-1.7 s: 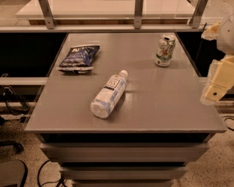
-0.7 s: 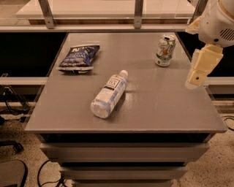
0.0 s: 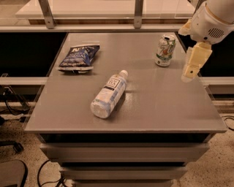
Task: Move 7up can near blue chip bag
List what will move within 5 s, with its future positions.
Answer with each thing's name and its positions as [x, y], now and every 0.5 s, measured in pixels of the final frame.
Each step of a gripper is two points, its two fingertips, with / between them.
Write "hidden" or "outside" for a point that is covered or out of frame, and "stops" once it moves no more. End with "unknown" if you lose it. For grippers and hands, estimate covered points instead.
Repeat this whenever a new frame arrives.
robot gripper: [186, 79]/[180, 33] [189, 78]/[183, 35] [189, 77]/[185, 36] [187, 75]/[185, 36] [186, 73]/[186, 35] [183, 73]/[184, 37] [182, 73]/[183, 38] [179, 72]/[181, 39] [176, 70]/[178, 39] [173, 69]/[175, 38] [169, 68]/[172, 37]

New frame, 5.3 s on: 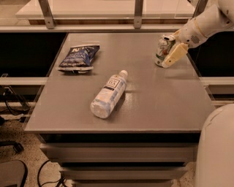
7up can: [165, 51] [162, 52] [160, 51] [151, 49] [141, 47] [128, 48] [115, 50] [105, 51] [97, 50] [95, 51] [94, 51]
robot gripper: [165, 65]/[169, 39] [160, 60]/[165, 43] [159, 58]/[163, 43] [151, 57]/[155, 41] [140, 55]/[145, 39] [129, 56]/[132, 41] [116, 58]/[119, 42] [106, 58]/[109, 43] [99, 57]/[101, 42] [97, 58]/[99, 42] [95, 58]/[98, 42]

